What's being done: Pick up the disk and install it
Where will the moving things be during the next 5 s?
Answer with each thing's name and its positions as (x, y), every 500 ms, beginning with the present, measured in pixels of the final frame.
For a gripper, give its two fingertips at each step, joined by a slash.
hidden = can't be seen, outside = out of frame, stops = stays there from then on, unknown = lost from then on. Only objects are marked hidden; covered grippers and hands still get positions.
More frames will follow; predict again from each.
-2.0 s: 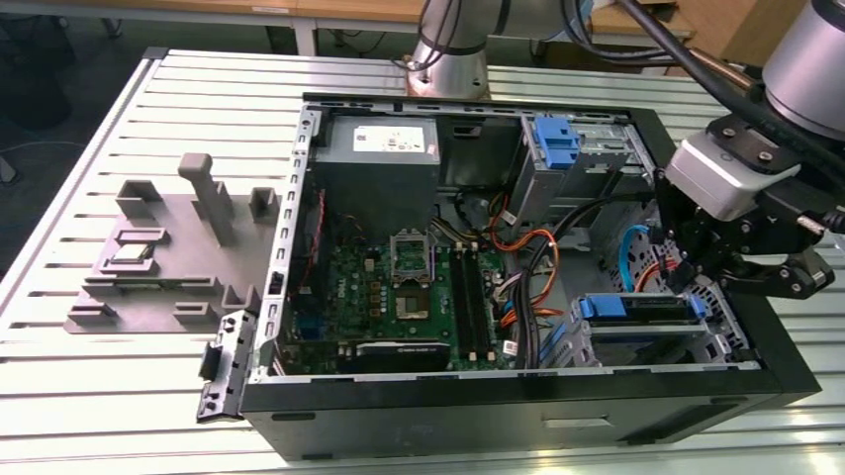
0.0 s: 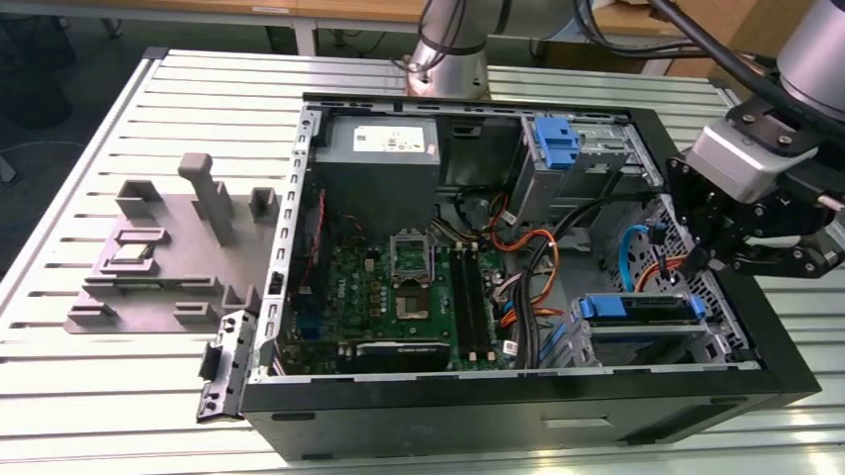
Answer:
multicolored SATA power cable: (663, 267) (665, 266) (667, 265) (668, 265) (670, 265) (672, 265) (674, 265) stops
gripper: (690, 270)/(690, 270) (691, 264)/(691, 265) (697, 263)/(697, 263) (697, 261)/(697, 261) (699, 260)/(699, 260) (703, 255)/(703, 255) (704, 253)/(704, 253) (701, 250)/(706, 253) (692, 243)/(716, 259) (686, 240)/(721, 260) (689, 240)/(725, 259)

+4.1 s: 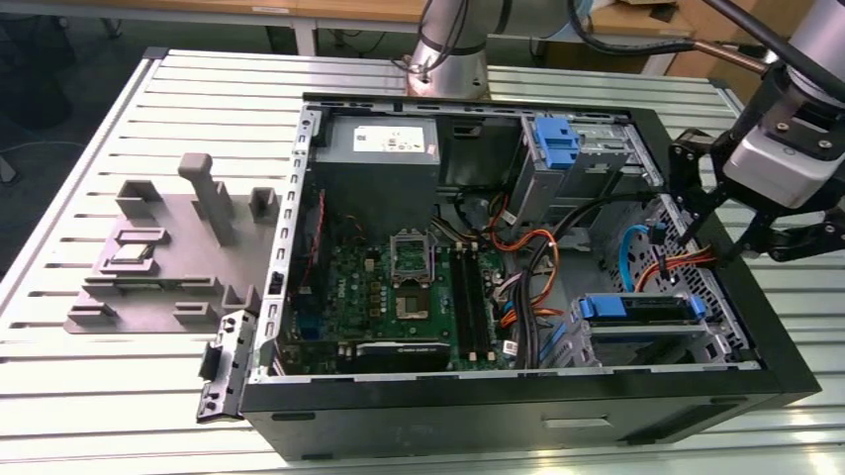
gripper: (690, 242)/(718, 259) (686, 240)/(721, 259) (692, 240)/(727, 259) stops

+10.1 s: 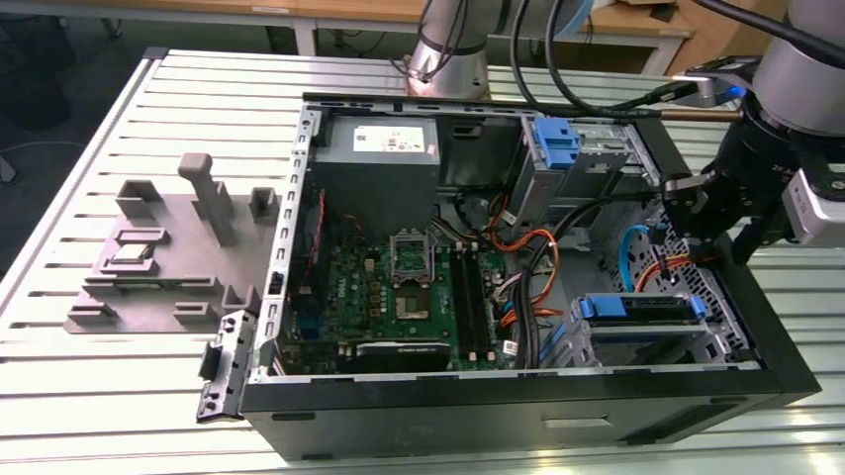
gripper: (697, 254)/(736, 256) (695, 254)/(734, 256) (696, 254)/(733, 256) (701, 255)/(727, 256) (705, 255)/(723, 256) (706, 254)/(724, 255) (707, 254)/(723, 255) (709, 254)/(721, 255) (710, 253)/(722, 253) (712, 252)/(723, 252) (716, 258)/(727, 259)

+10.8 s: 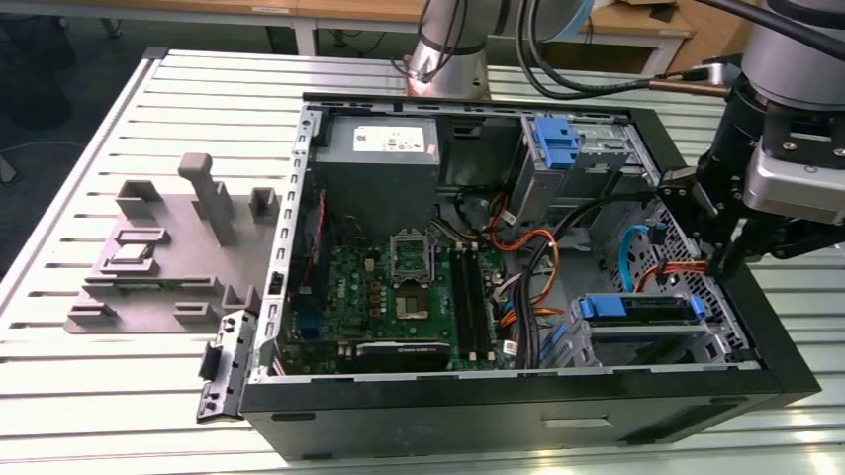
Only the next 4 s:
gripper: (713, 269)/(723, 272) (713, 273)/(723, 276) (713, 276)/(722, 280) (712, 280)/(722, 284) (711, 282)/(721, 286) (708, 281)/(717, 285) (703, 278)/(712, 283) stops

